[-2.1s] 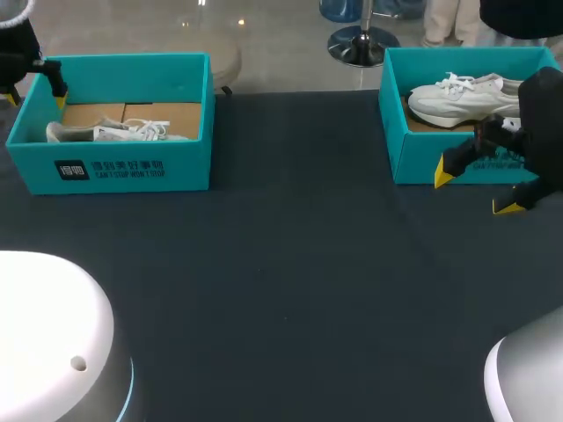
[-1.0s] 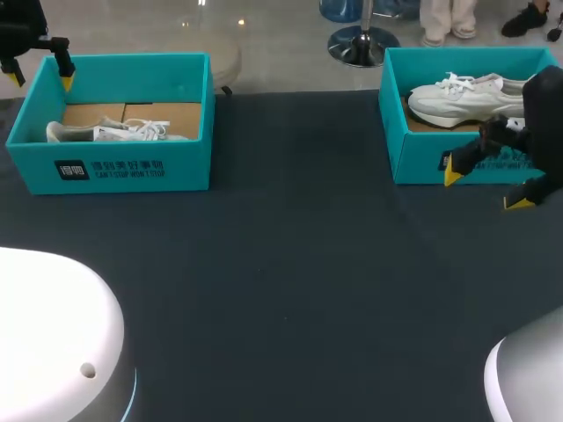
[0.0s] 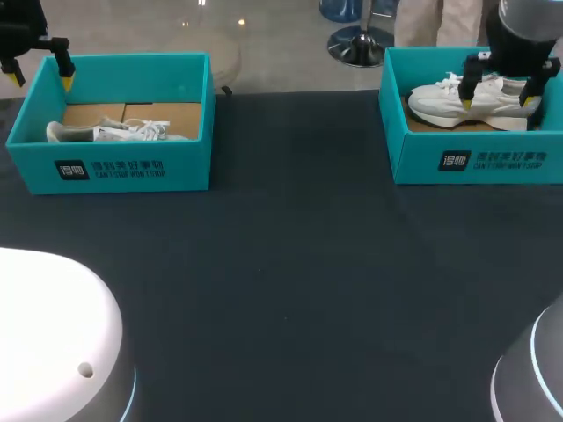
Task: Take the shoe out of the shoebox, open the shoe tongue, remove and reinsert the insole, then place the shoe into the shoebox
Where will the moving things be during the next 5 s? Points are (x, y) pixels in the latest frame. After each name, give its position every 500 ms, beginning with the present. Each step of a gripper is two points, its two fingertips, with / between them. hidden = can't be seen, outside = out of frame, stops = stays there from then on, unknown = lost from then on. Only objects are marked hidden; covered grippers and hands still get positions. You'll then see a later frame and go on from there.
right gripper: (467, 111)/(523, 107) (466, 88)/(521, 83) (469, 84)/(524, 79) (487, 79)/(538, 72) (495, 84)/(543, 80) (497, 84)/(544, 81) (501, 85)/(547, 84) (507, 84)/(552, 81) (507, 87)/(551, 85) (505, 92)/(549, 89) (506, 96)/(546, 93)

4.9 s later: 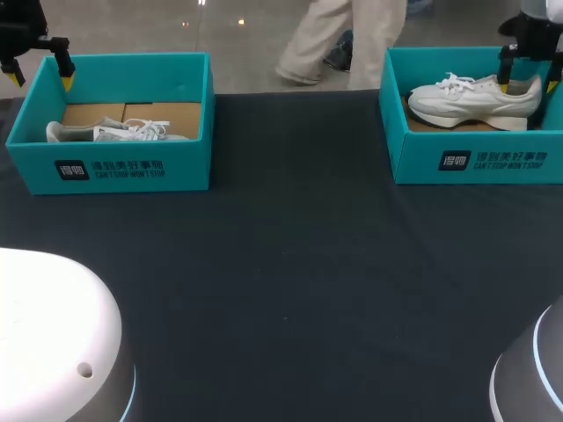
white sneaker: (476, 102) (472, 101) (467, 99) (477, 68) (487, 36) (489, 15) (482, 9) (474, 3) (445, 32) (417, 75) (410, 91)
right gripper: (504, 96)/(547, 93) (515, 95)/(541, 94) (526, 94)/(535, 95) outside outside outside outside outside (507, 38)/(517, 39) (498, 62)/(509, 63) (492, 79)/(504, 80)

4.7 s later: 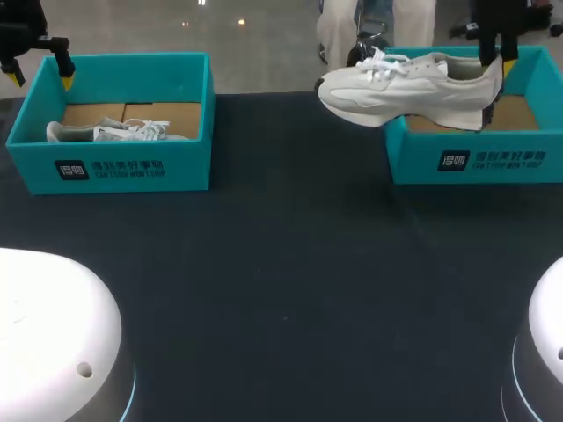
white sneaker: (410, 91) (410, 91) (394, 113) (339, 173) (309, 206) (304, 210) (303, 237) (304, 267) (304, 281) stops
right gripper: (492, 78)/(504, 79) (493, 80)/(505, 80) (477, 101)/(490, 101) (425, 159)/(437, 158) (397, 192)/(408, 190) (391, 196)/(403, 194) (385, 219)/(396, 217) (380, 250)/(391, 247) (374, 262)/(390, 257) (365, 254)/(400, 234) (376, 251)/(409, 214)

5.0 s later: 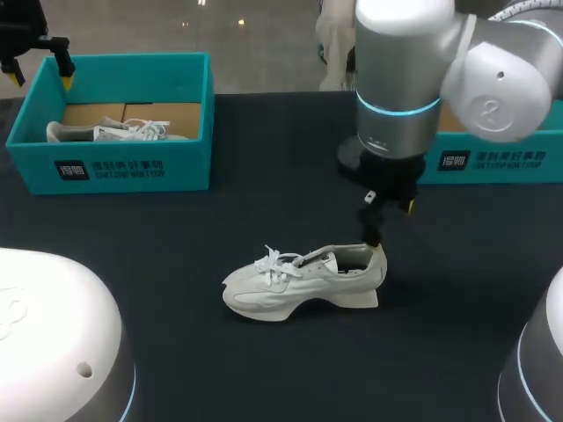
right gripper: (376, 251)/(409, 214) (399, 258)/(402, 216) (416, 262)/(400, 217) (422, 264)/(403, 217) (415, 260)/(399, 214) (417, 267)/(405, 220) (422, 276)/(414, 230) (420, 284)/(414, 238) (406, 288)/(402, 243) (392, 292)/(389, 248) (379, 296)/(376, 253)

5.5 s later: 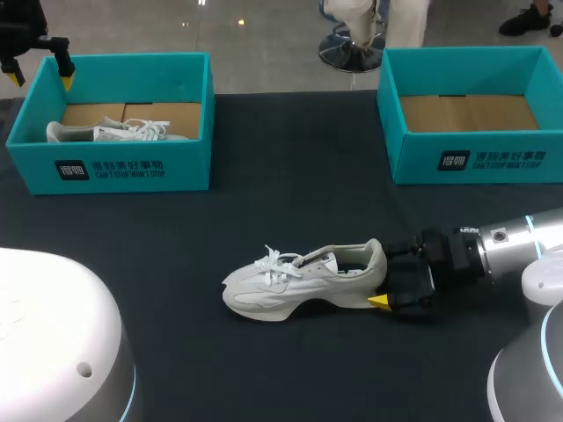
left gripper: (20, 87)/(68, 92) (20, 87)/(68, 92) (20, 87)/(68, 92) (25, 89)/(73, 94) (32, 93)/(81, 95) (63, 126)/(115, 120) (79, 143)/(133, 134) (100, 156)/(151, 142) (133, 175)/(173, 153) (168, 193)/(184, 160) (199, 208)/(195, 170)

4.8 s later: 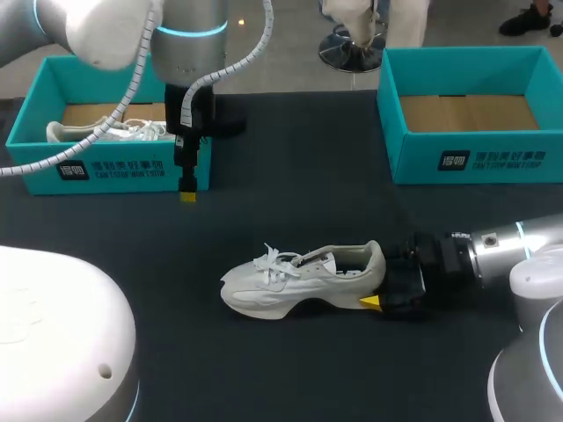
left gripper: (188, 203)/(190, 164) (216, 216)/(203, 178) (252, 231)/(218, 198) (285, 241)/(233, 222) (295, 239)/(238, 233) (312, 243)/(255, 243) (332, 252)/(278, 252) (341, 264)/(290, 261) (338, 272)/(291, 267) (321, 268)/(299, 265) (303, 261)/(295, 261)

